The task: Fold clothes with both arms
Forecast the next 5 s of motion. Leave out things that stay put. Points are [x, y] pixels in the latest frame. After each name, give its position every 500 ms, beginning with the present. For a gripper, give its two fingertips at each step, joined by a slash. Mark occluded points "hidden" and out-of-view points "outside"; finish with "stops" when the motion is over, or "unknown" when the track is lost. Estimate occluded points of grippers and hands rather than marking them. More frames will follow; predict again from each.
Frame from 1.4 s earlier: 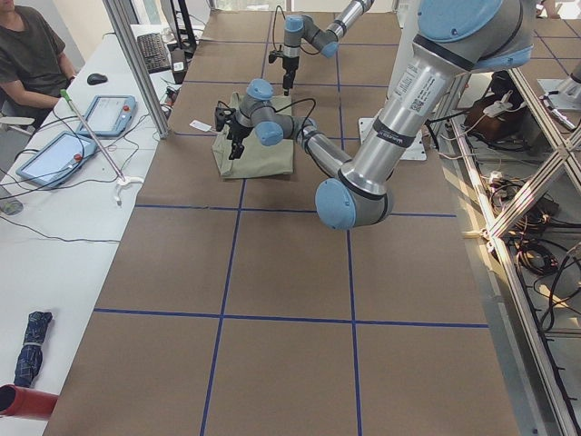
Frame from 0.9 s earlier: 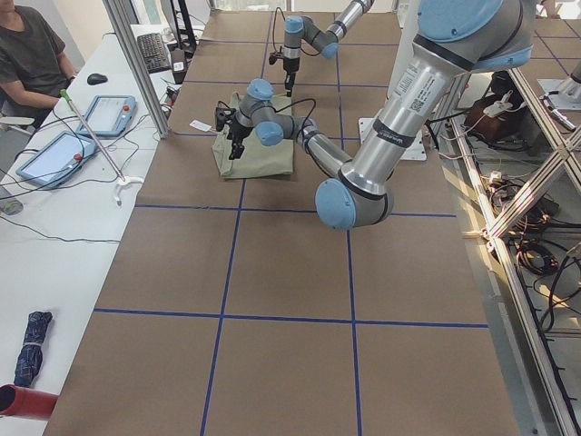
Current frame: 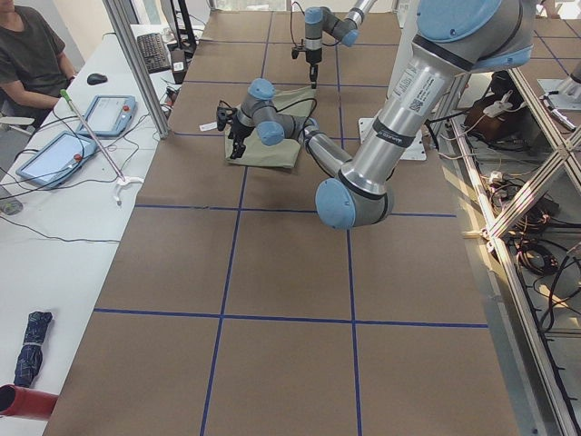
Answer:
olive green shirt: [270, 128] [287, 120] [304, 112] [314, 108] [314, 108] [314, 108] [314, 108] [313, 109] [304, 117] [295, 125] [287, 133]
robot's left gripper: [232, 158]/[230, 140] [238, 155]/[236, 137] [242, 153]/[241, 135] [260, 151]/[259, 133] [298, 148]/[293, 130] [311, 151]/[305, 135] [314, 152]/[308, 138] [308, 148]/[307, 145] [297, 147]/[297, 146] [268, 155]/[268, 154] [228, 153]/[228, 152]
robot's right gripper: [311, 90]/[311, 90] [354, 86]/[354, 86] [374, 87]/[373, 84] [345, 82]/[347, 77] [312, 74]/[316, 71] [305, 72]/[309, 69] stops

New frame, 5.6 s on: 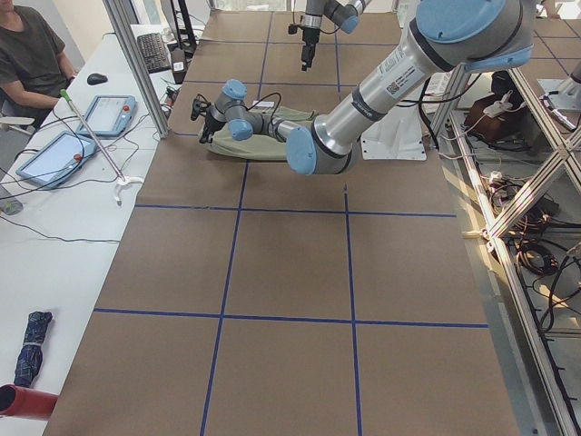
robot's left gripper: [203, 143]/[203, 142] [196, 146]/[198, 137] [199, 152]/[203, 135] [217, 163]/[222, 145] [230, 169]/[235, 151] [230, 169]/[237, 151] [230, 167]/[237, 149] [230, 166]/[236, 148] [230, 163]/[237, 145] stops
robot's right gripper: [304, 72]/[309, 69] [304, 73]/[309, 70] [299, 77]/[303, 73] [298, 92]/[300, 83] [309, 116]/[308, 103] [308, 121]/[306, 108] [309, 121]/[307, 107] [310, 121]/[307, 107] [308, 114]/[305, 100] [307, 103]/[305, 90] [298, 109]/[295, 96]

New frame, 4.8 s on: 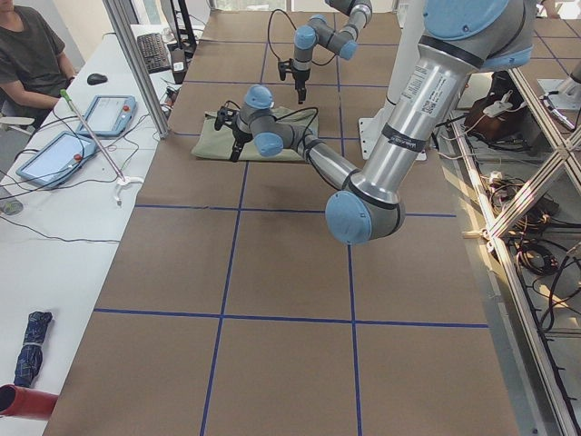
robot's right gripper: [301, 105]/[297, 91] [297, 118]/[293, 104] [300, 121]/[297, 107] [300, 117]/[297, 104] [303, 106]/[299, 93] [292, 104]/[289, 92] [278, 118]/[275, 105] [272, 118]/[269, 105] [270, 114]/[267, 101] [263, 102]/[260, 89] [248, 107]/[245, 93]

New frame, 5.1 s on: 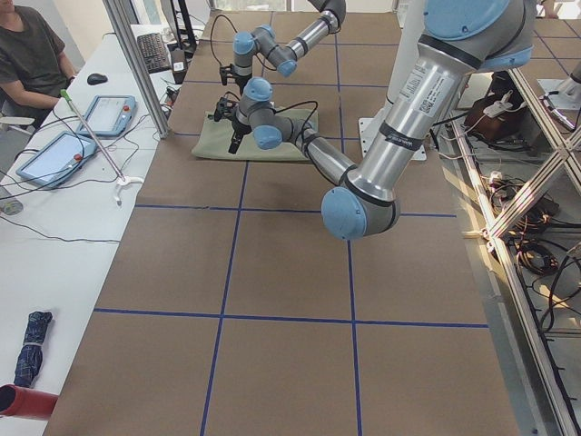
robot's left gripper: [231, 152]/[238, 134] [231, 152]/[237, 134] [231, 152]/[237, 134] [231, 151]/[237, 133] [231, 150]/[238, 132] [262, 148]/[263, 128] [298, 159]/[293, 140] [320, 161]/[312, 143] [316, 159]/[310, 144] stops
robot's right gripper: [244, 110]/[241, 97] [236, 116]/[234, 103] [234, 117]/[231, 104] [228, 109]/[225, 95] [227, 106]/[225, 93] [244, 98]/[241, 86] [266, 93]/[264, 83] [269, 93]/[267, 84] stops

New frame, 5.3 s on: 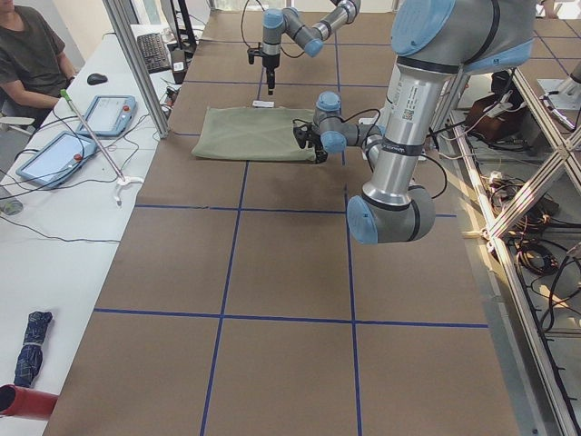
robot's left gripper: [317, 163]/[310, 149] [315, 162]/[310, 150] [314, 157]/[312, 153] [316, 153]/[316, 152] [318, 148]/[318, 148] stops
robot's right gripper: [271, 96]/[269, 86] [271, 96]/[270, 86] [271, 96]/[270, 86] [274, 98]/[273, 88] [289, 110]/[293, 101] [309, 117]/[317, 108] [314, 119]/[323, 110] [313, 120]/[323, 111] [315, 120]/[323, 112] [318, 118]/[318, 117] [316, 117]/[316, 116]

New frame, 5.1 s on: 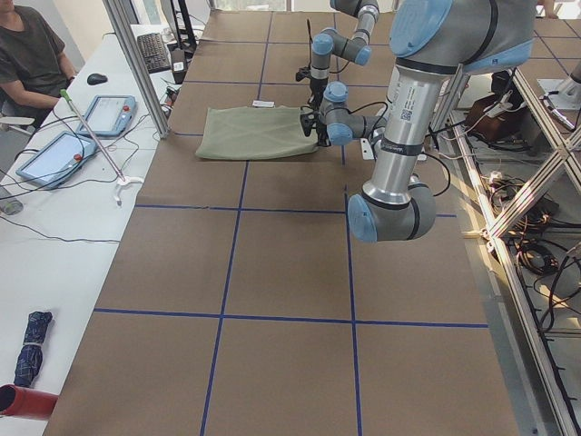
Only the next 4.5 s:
olive green shirt: [260, 134] [272, 134] [285, 135] [283, 135] [276, 136] [272, 137] [268, 138] stops
robot's left gripper: [319, 146]/[319, 145] [339, 137]/[339, 136] [352, 128]/[351, 127] [321, 124]/[320, 123] [285, 126]/[285, 125] [269, 127]/[269, 126] [255, 135]/[255, 134] [248, 139]/[248, 138] [241, 144]/[239, 137] [234, 149]/[232, 132]
robot's right gripper: [316, 115]/[316, 115] [328, 103]/[328, 103] [337, 97]/[337, 97] [310, 92]/[311, 92] [278, 88]/[278, 88] [257, 99]/[258, 99] [254, 108]/[255, 108] [252, 114]/[253, 114] [246, 114]/[253, 110] [245, 112]/[257, 106]

